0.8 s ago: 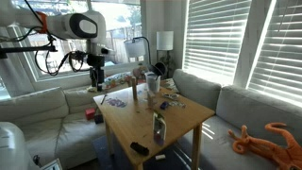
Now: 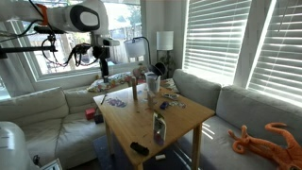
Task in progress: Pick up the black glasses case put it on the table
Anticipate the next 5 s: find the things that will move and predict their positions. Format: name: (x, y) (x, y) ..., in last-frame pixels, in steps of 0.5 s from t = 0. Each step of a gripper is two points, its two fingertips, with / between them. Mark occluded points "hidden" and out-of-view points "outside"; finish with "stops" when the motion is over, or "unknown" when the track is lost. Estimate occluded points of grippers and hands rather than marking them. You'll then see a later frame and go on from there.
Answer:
black glasses case: (159, 70) (159, 70) (159, 70) (159, 70) (159, 70) (159, 70) (159, 70) (159, 70) (158, 65) (155, 51) (154, 54)
gripper: (107, 82)/(105, 77) (107, 70)/(108, 65) (121, 60)/(126, 53) (125, 61)/(131, 54) (147, 64)/(155, 56) (147, 66)/(156, 60) (148, 67)/(156, 63) (151, 70)/(156, 68) (153, 69)/(153, 69) (151, 58)/(152, 57) (147, 60)/(148, 60)

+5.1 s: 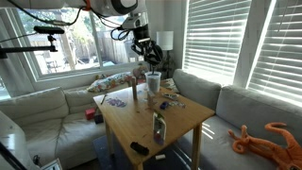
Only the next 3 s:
black glasses case: (153, 55) (166, 71) (177, 86) (179, 97) (182, 108) stops
gripper: (146, 61)/(147, 61) (149, 67)/(150, 67) (170, 92)/(171, 92) (176, 102)/(177, 102) (171, 106)/(174, 106) (162, 90)/(173, 91) unknown

